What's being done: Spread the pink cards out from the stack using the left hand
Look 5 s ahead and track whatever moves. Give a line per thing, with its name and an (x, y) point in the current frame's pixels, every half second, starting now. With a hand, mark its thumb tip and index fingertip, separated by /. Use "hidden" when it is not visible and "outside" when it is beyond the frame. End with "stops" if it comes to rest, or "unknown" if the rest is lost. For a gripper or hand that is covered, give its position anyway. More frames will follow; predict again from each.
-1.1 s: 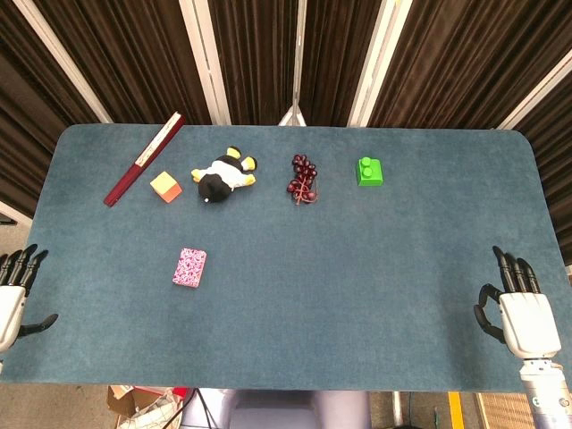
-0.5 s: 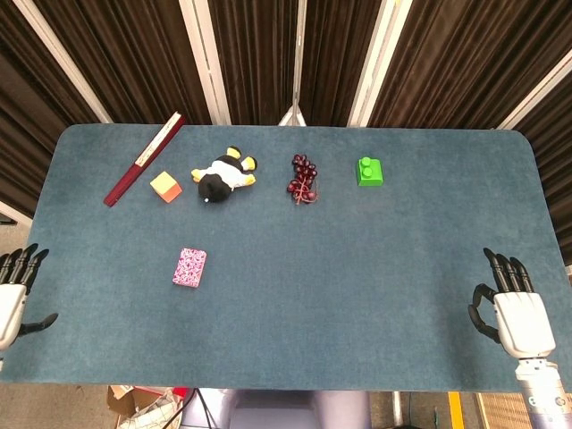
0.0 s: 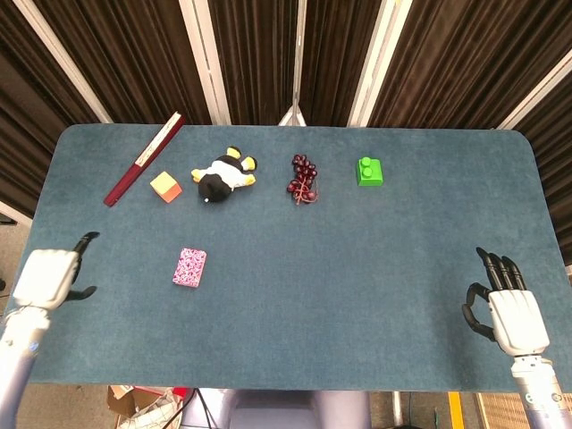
pink patterned cards: (189, 267) (189, 267) (189, 267) (190, 268) (192, 269) (197, 264) (227, 284) (231, 296) stops
left robot hand: (96, 288)/(98, 234) (135, 283)/(142, 231) (168, 287)/(179, 237) (181, 290)/(193, 242) (185, 291)/(195, 244) (192, 286)/(200, 239) (218, 306)/(234, 260) (220, 314)/(240, 263) (195, 298)/(210, 245) (180, 291)/(193, 239) (186, 294)/(198, 245)

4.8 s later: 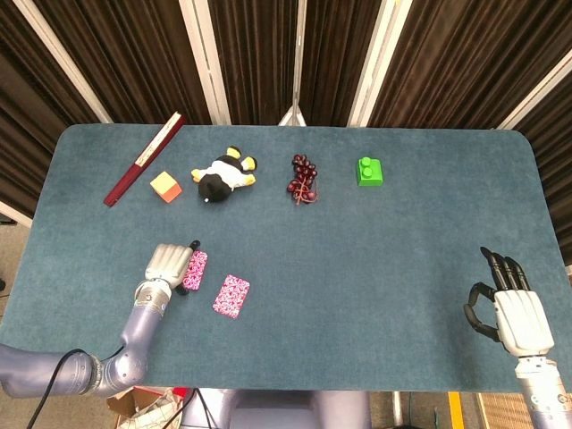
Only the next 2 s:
pink patterned cards: (190, 269) (191, 270) (193, 274) (182, 302) (175, 318)
left robot hand: (186, 293)/(198, 242) (188, 294)/(198, 248) (189, 296)/(200, 250) (174, 324)/(192, 278) (164, 341)/(187, 295)

